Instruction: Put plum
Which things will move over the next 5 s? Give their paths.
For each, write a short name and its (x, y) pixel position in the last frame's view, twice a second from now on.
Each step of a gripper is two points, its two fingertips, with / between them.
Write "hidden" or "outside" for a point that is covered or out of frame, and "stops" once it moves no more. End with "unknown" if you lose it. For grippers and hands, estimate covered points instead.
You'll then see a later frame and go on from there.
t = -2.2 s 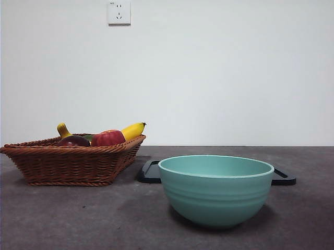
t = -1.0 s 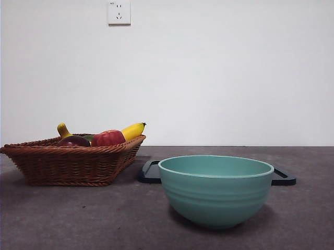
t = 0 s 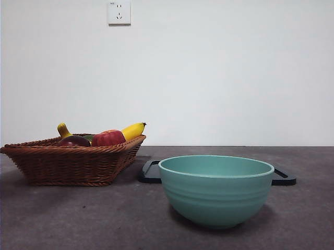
dark purple plum: (74, 150) (74, 150) (74, 150) (74, 150) (83, 113) (124, 48) (171, 105) (207, 174) (213, 180) stops
left gripper: outside (22, 66)/(62, 46) (37, 100)/(75, 89) (58, 145)/(91, 145) (69, 112)/(99, 112) (107, 49)/(145, 47) (157, 105)/(196, 108) (197, 170)/(234, 180) (199, 165)/(239, 174) (157, 76)/(190, 67) (88, 47)/(115, 19)

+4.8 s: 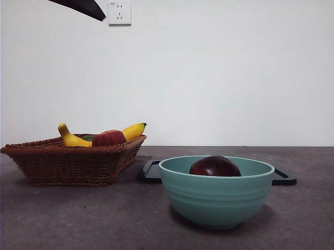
dark purple plum: (214, 180) (214, 180) (214, 180) (214, 180) (215, 179) (215, 167) (207, 126) (211, 115) (210, 147) (210, 151) (210, 151)
teal bowl: (216, 191) (216, 191) (216, 191) (216, 191) (217, 191) (217, 179) (208, 135) (210, 122) (209, 154) (209, 157) (209, 157)
left gripper: (103, 19)/(133, 0) (70, 81)/(94, 42) (70, 81)/(94, 41) (70, 81)/(94, 41) (70, 81)/(94, 41) (72, 80)/(96, 40) (79, 74)/(102, 35) (80, 72)/(104, 33) (101, 51)/(124, 12) stops
right gripper: outside outside outside (268, 105)/(299, 129) (242, 162)/(261, 169) (242, 165)/(250, 169) (234, 124)/(240, 127) (232, 114)/(237, 117) (230, 145)/(235, 147) (226, 137)/(243, 141) (244, 46)/(263, 54)

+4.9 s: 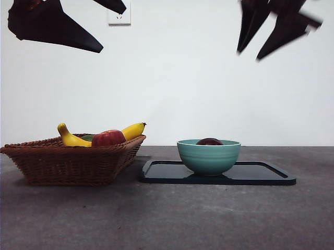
dark purple plum: (210, 151) (210, 151) (210, 151) (210, 151) (210, 151) (210, 151) (210, 151) (210, 151) (209, 144) (191, 58) (118, 29)
left gripper: (101, 50)/(124, 11) (101, 50)/(124, 11) (101, 51)/(124, 12) (107, 48)/(131, 11) (147, 41)/(174, 16) (192, 91)/(219, 79) (196, 128)/(223, 124) (199, 147)/(224, 147) (199, 140)/(224, 143) (179, 56)/(206, 55) (103, 25)/(132, 23)
right gripper: (239, 53)/(258, 59) (282, 5)/(303, 19) (305, 38)/(324, 56) (303, 37)/(323, 55) (305, 34)/(325, 52) (309, 24)/(330, 44) outside outside outside outside outside

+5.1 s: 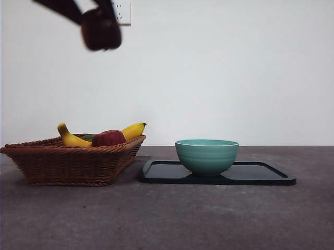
dark purple plum: (101, 30) (65, 107) (65, 149) stops
teal bowl: (207, 157) (207, 157) (207, 157) (207, 157) (207, 157) (207, 157) (207, 157) (207, 157) (207, 157) (208, 153) (214, 108)
left gripper: (85, 25)/(115, 23) (51, 101)/(81, 103) (59, 147)/(85, 147) (64, 94)/(95, 88) (40, 15)/(65, 0) (27, 19)/(50, 0) (25, 20)/(47, 0) stops
right gripper: outside outside outside (332, 5)/(333, 23) (331, 4)/(333, 22) (331, 4)/(333, 22) (300, 35)/(312, 50) (248, 91)/(270, 99) (227, 138)/(249, 144) (228, 144)/(237, 147) (237, 98)/(243, 101)

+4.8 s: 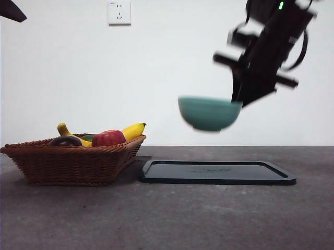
teal bowl: (210, 114) (221, 97) (227, 117) (223, 176) (216, 190) stops
left gripper: (25, 20)/(47, 0) (25, 20)/(47, 0) (25, 20)/(47, 0) (23, 21)/(45, 0) (20, 23)/(43, 0) (20, 23)/(43, 0) (19, 24)/(41, 0) (18, 23)/(41, 0) (23, 9)/(45, 0) (26, 2)/(47, 0) outside
right gripper: (232, 106)/(236, 109) (247, 83)/(253, 87) (254, 101)/(262, 105) (248, 163)/(256, 167) (236, 173)/(259, 180) (236, 75)/(265, 89) (279, 20)/(307, 26) (295, 0)/(323, 4) outside outside outside

